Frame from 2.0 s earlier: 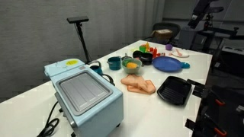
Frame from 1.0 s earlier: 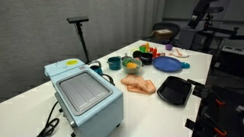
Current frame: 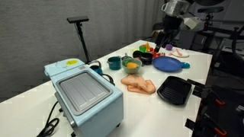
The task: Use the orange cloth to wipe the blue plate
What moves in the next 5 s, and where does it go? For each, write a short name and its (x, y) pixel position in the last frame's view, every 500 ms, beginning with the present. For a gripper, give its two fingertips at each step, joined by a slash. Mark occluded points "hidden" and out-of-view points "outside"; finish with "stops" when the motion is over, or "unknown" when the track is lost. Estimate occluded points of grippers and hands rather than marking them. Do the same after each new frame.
orange cloth: (139, 84) (139, 84) (139, 84) (139, 84) (139, 84) (139, 84) (139, 84) (139, 82) (139, 77) (141, 60) (142, 51)
gripper: (163, 47)/(157, 51) (153, 62)/(147, 67) (148, 71)/(143, 78) (141, 75)/(137, 84) (143, 74)/(138, 82) (141, 79)/(135, 87) (141, 82)/(135, 89) (137, 81)/(135, 83) (139, 75)/(139, 75) (142, 52)/(142, 52) (144, 43)/(143, 43)

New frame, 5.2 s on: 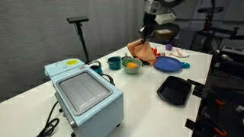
orange cloth: (142, 51) (160, 35) (164, 40) (163, 49) (163, 56) (164, 56) (167, 55) (167, 56) (167, 62) (167, 63) (163, 63)
gripper: (144, 43)/(143, 43) (161, 28)/(161, 28) (172, 32)/(172, 32) (165, 46)/(165, 46) (164, 50)/(163, 50) (167, 50)/(166, 50) (169, 49)/(169, 49) (169, 50)/(169, 51) (170, 59)/(170, 59) (170, 63)/(170, 63) (166, 63)/(166, 63)

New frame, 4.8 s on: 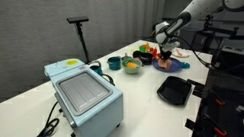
orange cloth: (164, 63) (163, 64) (168, 64) (169, 64) (163, 64) (158, 61) (161, 59) (166, 61) (170, 64) (167, 66) (159, 64)
gripper: (167, 62)/(167, 63) (166, 64)/(165, 64) (171, 64)/(171, 64) (172, 63)/(172, 63) (166, 64)/(166, 64) (159, 63)/(159, 63) (163, 60)/(162, 60) (168, 61)/(168, 62) (172, 64)/(172, 64) (170, 67)/(170, 67) (159, 66)/(159, 67)

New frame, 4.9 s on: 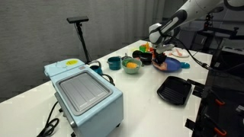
orange cloth: (160, 65) (155, 63) (163, 63) (171, 63) (178, 64) (172, 67) (168, 67) (167, 66) (165, 66) (159, 68) (146, 80)
blue plate: (167, 64) (166, 65) (171, 65) (175, 66) stops
gripper: (162, 67)/(162, 67) (155, 64)/(155, 64) (165, 62)/(164, 62) (174, 62)/(174, 62) (182, 59)/(182, 59) (173, 69)/(173, 69) (168, 65)/(168, 66) (166, 63)/(165, 63) (166, 63)/(166, 63) (155, 64)/(155, 64) (145, 73)/(145, 73)

